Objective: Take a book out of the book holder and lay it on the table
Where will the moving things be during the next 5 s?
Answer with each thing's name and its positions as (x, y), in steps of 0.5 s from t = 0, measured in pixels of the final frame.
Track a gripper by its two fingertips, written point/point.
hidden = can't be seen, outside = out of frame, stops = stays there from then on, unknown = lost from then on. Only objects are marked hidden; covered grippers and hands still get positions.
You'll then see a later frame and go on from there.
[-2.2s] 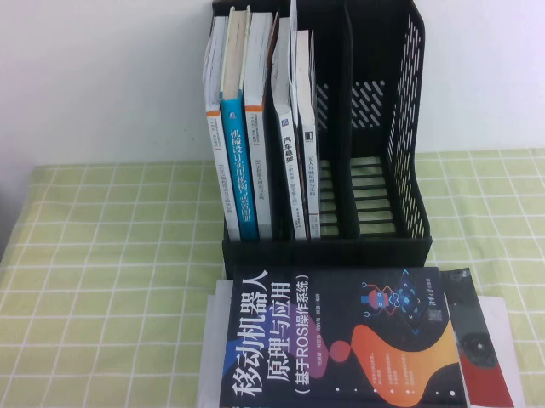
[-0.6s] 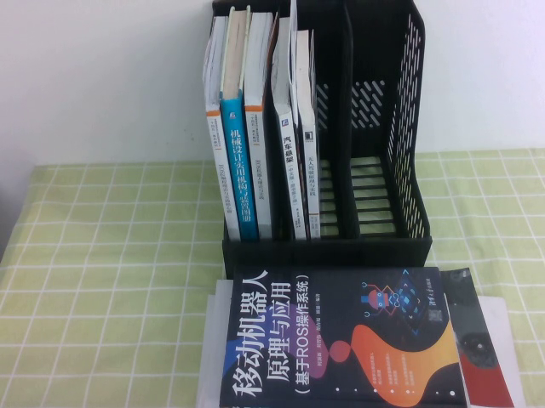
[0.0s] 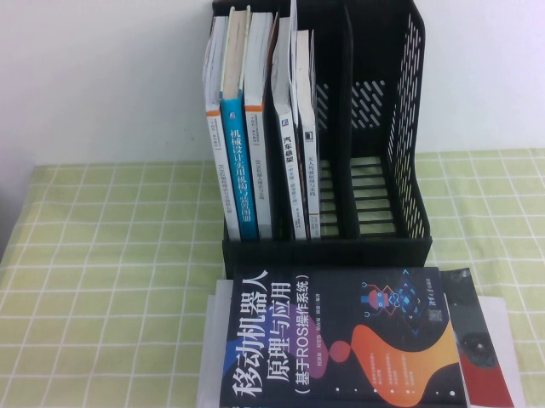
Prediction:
robot's left gripper: outside outside outside outside (25, 229)/(25, 229) (196, 219)/(196, 219) (343, 94)/(343, 94) (291, 102)/(291, 102) (343, 94)/(343, 94) (307, 85)/(307, 85) (306, 89)/(306, 89)
robot's right gripper: outside outside outside outside outside outside (516, 187)/(516, 187) (484, 157)/(484, 157) (359, 169)/(371, 161) (313, 141)/(333, 128) (301, 164)/(322, 147)

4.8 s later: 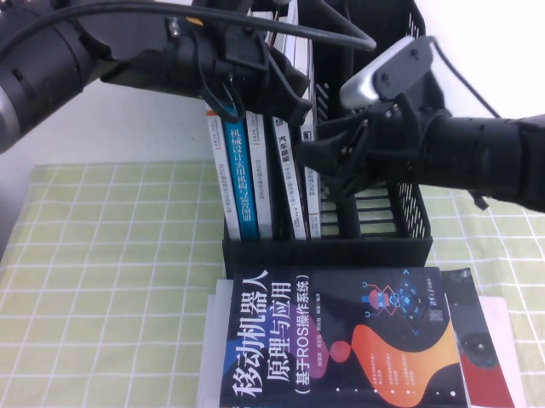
white self-driving book: (309, 136) (313, 134) (306, 133) (313, 131) (334, 132) (336, 136) (314, 136) (316, 136) (318, 136) (323, 126) (330, 109)
robot's left gripper: (305, 85)/(305, 85) (306, 89)/(306, 89) (304, 89)/(304, 89) (304, 92)/(304, 92) (305, 94)/(305, 94) (305, 95)/(305, 95) (305, 95)/(305, 95) (305, 94)/(305, 94) (304, 94)/(304, 94) (301, 96)/(301, 96) (300, 97)/(300, 97)
robot's right gripper: (294, 154)/(314, 137) (314, 174)/(335, 158) (290, 166)/(310, 152) (302, 155)/(324, 143) (310, 135)/(335, 122) (353, 118)/(381, 108) (339, 135)/(368, 121) (302, 174)/(334, 152) (309, 173)/(344, 155) (319, 178)/(351, 164) (331, 164)/(340, 160)

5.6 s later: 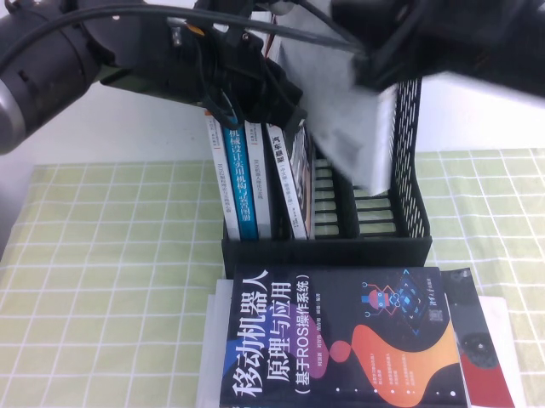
white self-driving book: (339, 89) (378, 66) (410, 179) (432, 226) (403, 256) (358, 330) (349, 331) (352, 342) stops
robot's left gripper: (298, 97)/(298, 97) (285, 96)/(285, 96) (276, 79)/(276, 79) (232, 76)/(232, 76) (155, 204)/(155, 204) (129, 233)/(129, 233) (118, 245)/(118, 245) (115, 335)/(115, 335) outside outside (3, 387)/(3, 387)
robot's right gripper: (337, 0)/outside outside (537, 251)/(532, 223) (429, 230)/(430, 213) (343, 261)/(343, 246) (311, 348)/(311, 335) (316, 392)/(317, 338) outside/(277, 376) (442, 247)/(440, 226) outside outside

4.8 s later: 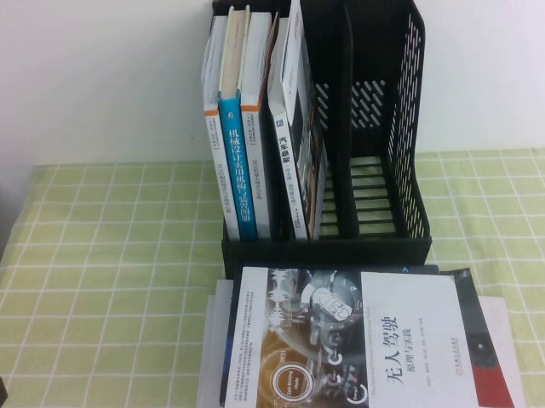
robot's left gripper: (2, 387)/(2, 387) (3, 388)/(3, 388) (3, 388)/(3, 388) (14, 400)/(14, 400) outside outside outside stops

